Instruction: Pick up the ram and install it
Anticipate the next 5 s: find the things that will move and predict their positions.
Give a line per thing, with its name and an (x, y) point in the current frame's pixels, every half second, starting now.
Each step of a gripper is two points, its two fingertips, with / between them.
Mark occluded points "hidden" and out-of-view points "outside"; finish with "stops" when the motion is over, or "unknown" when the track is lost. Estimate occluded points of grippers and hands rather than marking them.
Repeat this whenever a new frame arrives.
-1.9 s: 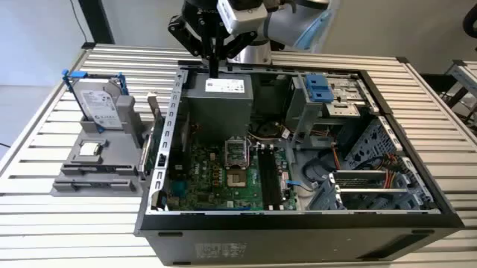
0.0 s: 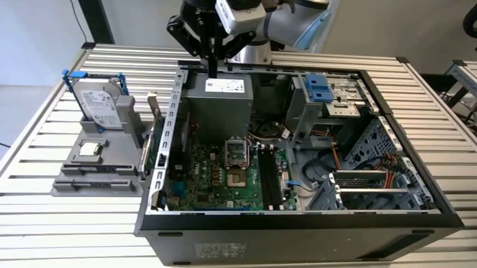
gripper: (214, 75)/(214, 75) (212, 75)/(212, 75) (209, 75)/(209, 75) (206, 75)/(206, 75) (202, 75)/(202, 75) (198, 74)/(198, 74) (195, 74)/(195, 74) (191, 74)/(191, 74) (187, 74)/(187, 74) (184, 74)/(184, 74) (180, 74)/(180, 74)

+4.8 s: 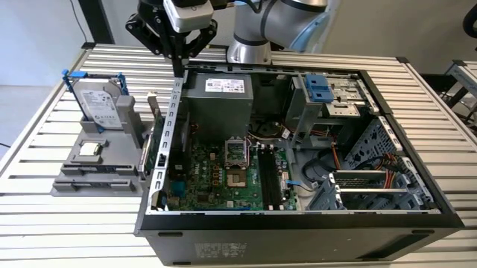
gripper: (181, 74)/(181, 74) (178, 74)/(178, 74) (174, 74)/(174, 74) (169, 73)/(169, 73) (164, 73)/(164, 73) (159, 73)/(159, 73) (152, 73)/(152, 73) (147, 73)/(147, 73) (140, 73)/(140, 73) (132, 72)/(132, 72) (124, 72)/(124, 72)

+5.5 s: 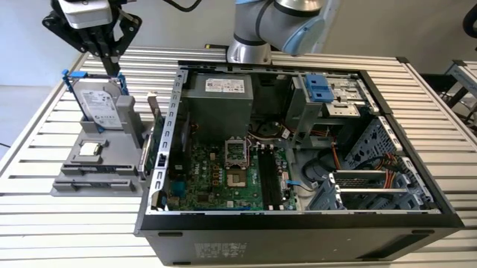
gripper: (116, 72)/(116, 72) (109, 71)/(109, 71) (101, 71)/(101, 71) (95, 71)/(95, 71) (88, 71)/(88, 71) (82, 71)/(82, 71) (75, 70)/(75, 70) (70, 70)/(70, 70) (69, 70)/(69, 70) (68, 71)/(68, 71) (67, 74)/(67, 74)

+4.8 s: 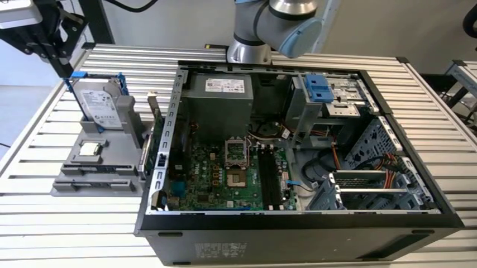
gripper: (68, 73)/(68, 73) (65, 76)/(65, 76) (63, 80)/(63, 80) (61, 83)/(61, 83) (58, 88)/(58, 88) (55, 92)/(55, 92) (52, 95)/(52, 95) (49, 99)/(49, 99) (46, 102)/(46, 102) stops

